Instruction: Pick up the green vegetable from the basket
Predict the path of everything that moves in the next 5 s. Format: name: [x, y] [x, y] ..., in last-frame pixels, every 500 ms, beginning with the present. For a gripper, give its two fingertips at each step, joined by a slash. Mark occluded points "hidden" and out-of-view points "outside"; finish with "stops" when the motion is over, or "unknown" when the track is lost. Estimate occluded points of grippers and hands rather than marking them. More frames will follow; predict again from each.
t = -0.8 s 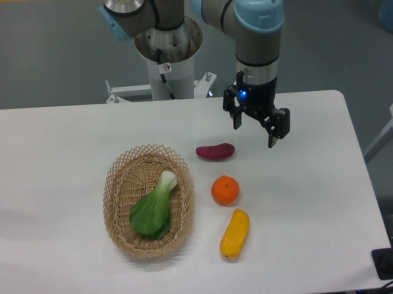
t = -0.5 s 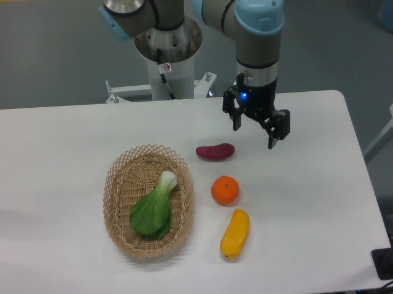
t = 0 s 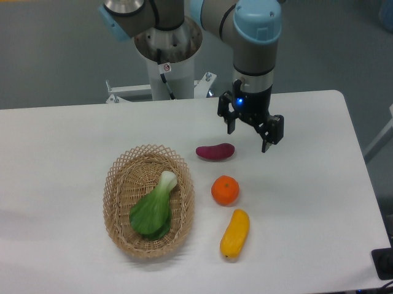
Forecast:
green bok choy: [154, 208] [154, 208] [154, 208] [154, 208] [154, 208] [154, 208] [153, 208] [151, 208] [176, 205] [209, 201] [241, 197]
gripper: [263, 150]/[232, 132] [251, 161]/[217, 149] [214, 174]/[182, 162] [188, 188]/[158, 175] [178, 191]/[150, 176] [178, 192]/[151, 177] [177, 192]/[152, 178] [171, 190]/[158, 183] [172, 191]/[161, 184] [197, 189]/[184, 184] [257, 175]/[243, 171]

